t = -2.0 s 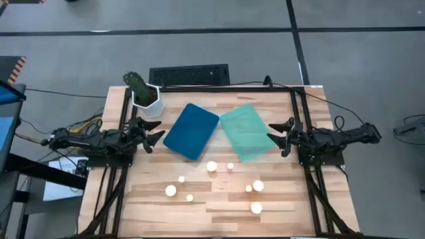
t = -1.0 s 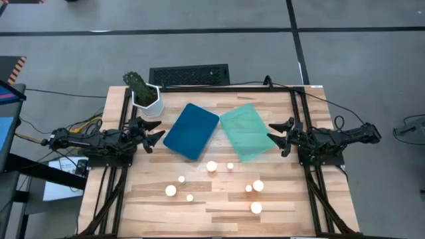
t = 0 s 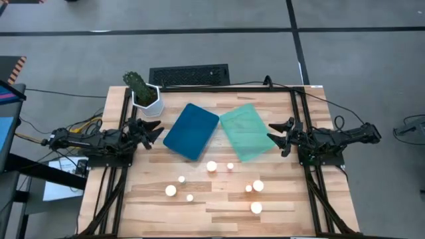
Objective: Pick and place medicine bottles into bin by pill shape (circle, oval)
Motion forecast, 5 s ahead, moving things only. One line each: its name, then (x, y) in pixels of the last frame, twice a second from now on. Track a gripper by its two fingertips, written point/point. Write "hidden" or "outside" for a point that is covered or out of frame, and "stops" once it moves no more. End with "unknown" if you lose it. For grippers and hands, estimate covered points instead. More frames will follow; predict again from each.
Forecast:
robot's left gripper: (161, 121)/(164, 128) (158, 118)/(161, 121) (157, 117)/(160, 120) (157, 117)/(158, 117) (154, 116)/(147, 118) (170, 151)/(170, 158) (171, 184)/(172, 197) stops
robot's right gripper: (268, 134)/(270, 126) (268, 134)/(270, 125) (269, 132)/(269, 127) (269, 128)/(271, 125) (278, 121)/(276, 117) (288, 113)/(289, 107) stops

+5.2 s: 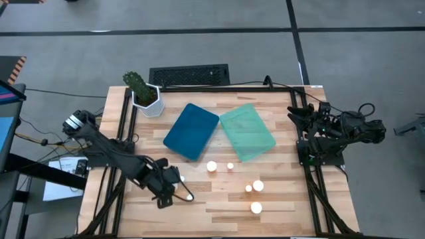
large amber bottle with white cap: (173, 186) (184, 143) hidden hidden hidden hidden hidden hidden hidden hidden (201, 119)
robot's left gripper: (173, 180)/(174, 190) (183, 132)/(187, 142) (194, 109)/(198, 118) (197, 110)/(201, 118) (197, 113)/(201, 121) (198, 113)/(202, 122) (199, 112)/(204, 123) (198, 121)/(202, 134) (182, 156)/(185, 171) (183, 169)/(185, 183) (183, 170)/(185, 184)

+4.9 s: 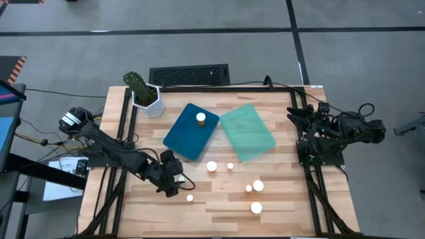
robot's left gripper: (182, 168)/(184, 182) (183, 173)/(184, 186) (182, 176)/(183, 185) (182, 175)/(183, 184) (182, 174)/(183, 183) (182, 177)/(183, 182) (187, 165)/(188, 170) (216, 118)/(217, 124) (237, 118)/(238, 123) (234, 117)/(235, 122) (233, 119)/(234, 124)

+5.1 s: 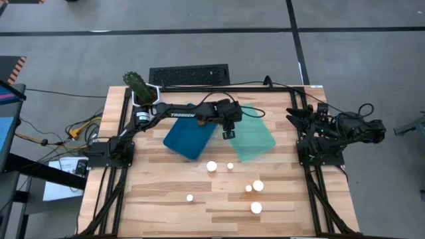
robot's left gripper: (232, 118)/(233, 123) (232, 119)/(233, 123) (232, 119)/(233, 124) (232, 118)/(233, 125) (231, 116)/(232, 124) (233, 109)/(234, 118) (238, 125)/(238, 135) (241, 152)/(240, 163) (235, 165)/(233, 175) (238, 163)/(237, 173) (232, 161)/(232, 170)
robot's right gripper: (286, 116)/(287, 110) (286, 116)/(287, 110) (286, 116)/(287, 110) (286, 116)/(287, 110) (286, 116)/(287, 110) (286, 116)/(287, 110) (286, 117)/(286, 111) (284, 120)/(285, 113) (284, 121)/(285, 114) (283, 125)/(283, 118) (283, 125)/(283, 118)

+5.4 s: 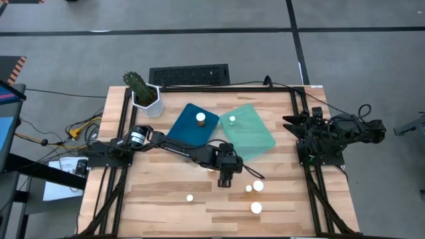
robot's left gripper: (233, 162)/(232, 171) (232, 162)/(232, 167) (233, 155)/(234, 161) (241, 122)/(243, 127) (237, 127)/(239, 131) (235, 127)/(236, 131) stops

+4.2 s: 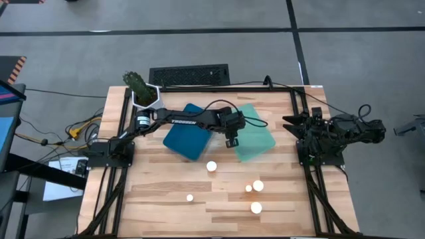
robot's left gripper: (234, 127)/(235, 131) (233, 127)/(234, 131) (233, 125)/(234, 131) (233, 125)/(235, 133) (236, 121)/(239, 130) (245, 148)/(246, 159) (251, 174)/(253, 185) (251, 178)/(253, 189) (252, 181)/(253, 192) (250, 183)/(251, 194) (249, 184)/(250, 191)

